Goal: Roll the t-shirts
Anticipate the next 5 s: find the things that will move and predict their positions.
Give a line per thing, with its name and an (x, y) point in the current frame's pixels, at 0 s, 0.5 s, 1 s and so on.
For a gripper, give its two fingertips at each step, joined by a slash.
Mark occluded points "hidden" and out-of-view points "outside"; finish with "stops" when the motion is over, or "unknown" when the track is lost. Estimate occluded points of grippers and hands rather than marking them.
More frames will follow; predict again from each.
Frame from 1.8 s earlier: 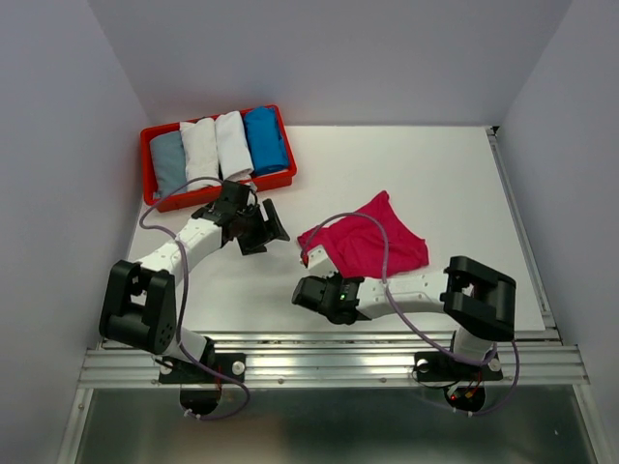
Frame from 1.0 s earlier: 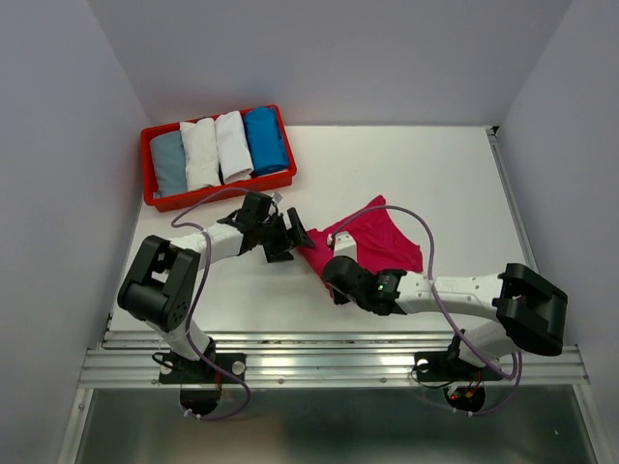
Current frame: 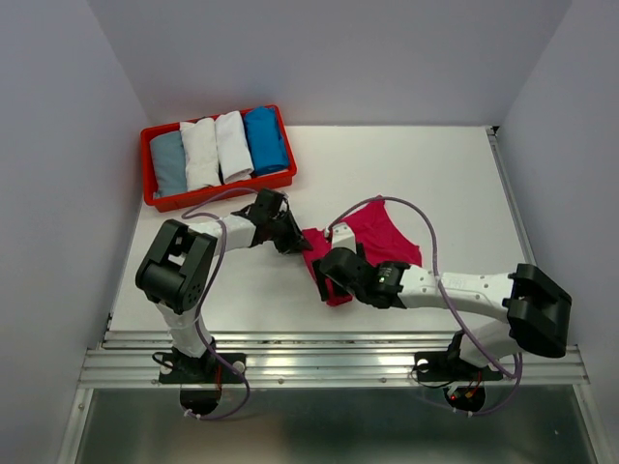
robot's left gripper: (311, 249)/(311, 249) (308, 252)/(308, 252) (306, 253)/(306, 253) (306, 251)/(307, 251) (289, 245)/(306, 235) (281, 232)/(298, 223) (283, 234)/(300, 226) (297, 237)/(311, 231) (323, 242)/(334, 239) (330, 239)/(340, 236) (332, 235)/(342, 232)
robot's right gripper: (320, 283)/(346, 273) (313, 300)/(337, 282) (326, 295)/(337, 286) (331, 292)/(333, 290) (321, 295)/(323, 294) (333, 282)/(335, 281) (340, 286)/(342, 286) (342, 287)/(344, 288) (348, 285)/(350, 287) (352, 277)/(366, 291) (390, 255)/(392, 256)

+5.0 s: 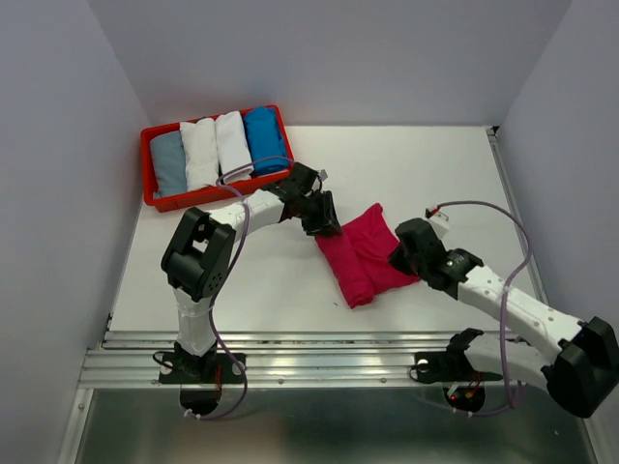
pink t-shirt: (366, 256) (366, 256) (350, 255) (329, 256) (329, 256) (330, 255) (329, 251) stops
robot's left gripper: (332, 235)/(342, 232) (330, 231)/(340, 229) (313, 232)/(323, 229) (276, 230)/(287, 227) (294, 260)/(302, 258) (297, 259)/(304, 257) (290, 244)/(296, 243) (303, 242)/(309, 240) (297, 256)/(305, 255) (298, 248)/(307, 247) (300, 248)/(308, 247)
robot's right gripper: (390, 255)/(392, 256) (396, 251)/(396, 252) (358, 246)/(358, 246) (347, 237)/(353, 238) (351, 260)/(352, 260) (351, 281)/(351, 281) (356, 264)/(356, 264) (351, 263)/(351, 263) (352, 266)/(353, 266) (357, 263)/(359, 263) (356, 275)/(357, 275)

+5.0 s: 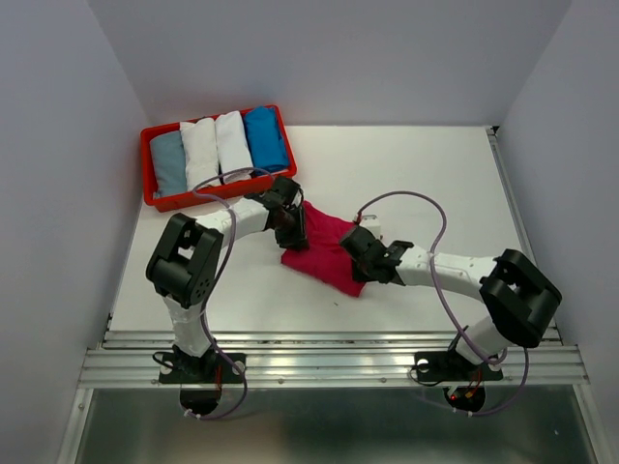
pink t-shirt: (329, 249) (325, 256) (327, 256) (327, 256) (327, 255) (322, 256) (314, 258) (316, 258) (321, 263) stops
robot's left gripper: (300, 248)/(308, 247) (289, 235)/(298, 234) (261, 198)/(273, 194) (244, 225)/(256, 219) (248, 232)/(260, 227) (250, 243)/(264, 237) (253, 250)/(270, 240) (262, 253)/(279, 243) (278, 260)/(296, 251) (279, 257)/(299, 246) (296, 254)/(296, 254)
robot's right gripper: (356, 275)/(356, 275) (342, 285)/(345, 284) (307, 293)/(329, 279) (314, 304)/(330, 284) (322, 291)/(323, 290) (315, 288)/(315, 287) (306, 291)/(306, 291) (309, 286)/(310, 286) (315, 291)/(316, 291) stops

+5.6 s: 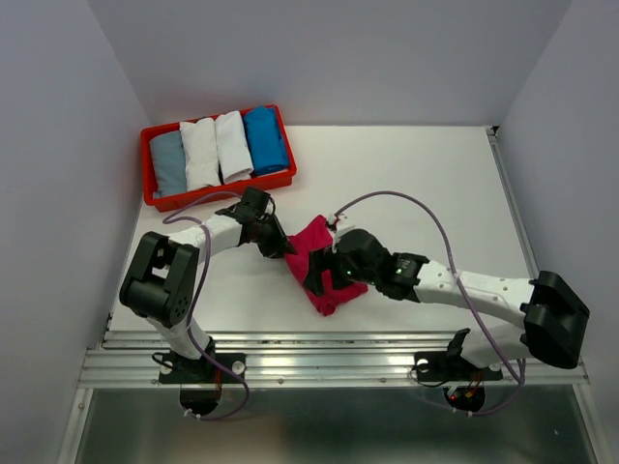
pink t-shirt: (323, 265) (323, 265) (323, 265) (322, 265) (322, 268) (326, 270) (329, 272) (332, 271) stops
robot's left gripper: (294, 254)/(295, 254) (294, 255)/(295, 254) (294, 255)/(295, 254) (294, 252)/(295, 252) (290, 241)/(301, 235) (298, 236)/(298, 236) (314, 247)/(314, 247) (322, 243)/(322, 243) (327, 240)/(327, 240) stops
robot's right gripper: (303, 283)/(329, 271) (305, 312)/(330, 289) (317, 300)/(321, 297) (321, 298)/(324, 297) (323, 299)/(325, 298) (328, 301)/(329, 301) (334, 301)/(335, 302) (338, 298)/(341, 300) (346, 278)/(364, 283) (354, 278)/(355, 278) (356, 293)/(356, 293)

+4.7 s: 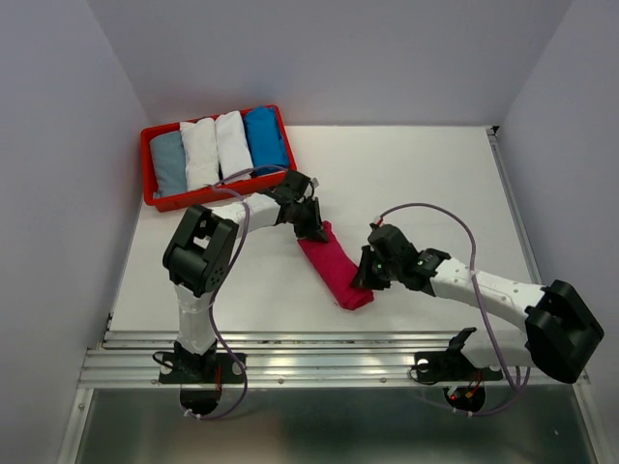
robot's left gripper: (328, 240)/(328, 240) (331, 233)/(331, 233) (321, 233)/(321, 233) (306, 242)/(306, 242) (255, 188)/(268, 185) (164, 193)/(174, 186) (166, 195)/(174, 190) (187, 189)/(195, 185) (263, 145)/(276, 141) (287, 170)/(301, 167) (304, 172)/(316, 170)
robot's right gripper: (351, 285)/(351, 285) (351, 281)/(351, 281) (355, 292)/(355, 292) (366, 283)/(368, 283) (353, 257)/(371, 257) (340, 264)/(357, 263) (337, 269)/(354, 268) (336, 268)/(354, 267) (335, 267)/(356, 266) (335, 266)/(357, 266) (356, 243)/(380, 248)

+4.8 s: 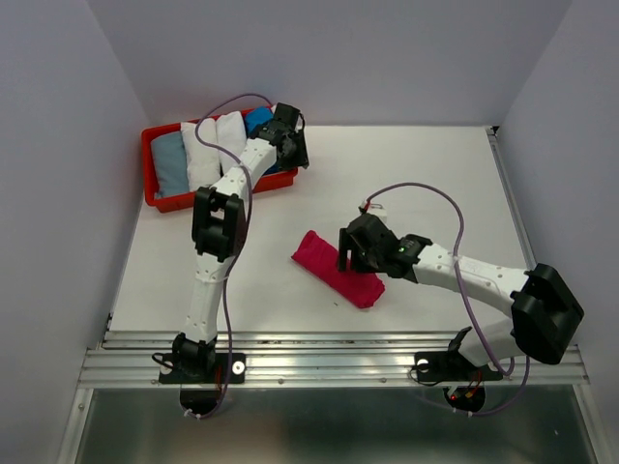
red bin of rolled shirts: (220, 159) (242, 165) (264, 172) (269, 173) (271, 173) (276, 172) (283, 170) (291, 168) (314, 175) (321, 175) (323, 175)
robot's left gripper: (295, 171)/(307, 168) (337, 182)/(349, 181) (332, 148)/(345, 146) (252, 127)/(265, 122) (193, 185)/(205, 178) (192, 211)/(204, 204) (213, 211)/(225, 205) (227, 214)/(240, 209) (278, 232)/(291, 229) (264, 227)/(282, 222) (257, 226)/(273, 221)
robot's right gripper: (338, 262)/(362, 263) (374, 226)/(397, 234) (357, 201)/(379, 209) (339, 184)/(360, 190) (345, 187)/(350, 188) (353, 184)/(358, 185) (359, 179)/(365, 180) (368, 174)/(374, 176) (380, 170)/(405, 178) (390, 198)/(417, 211) (366, 277)/(389, 295)

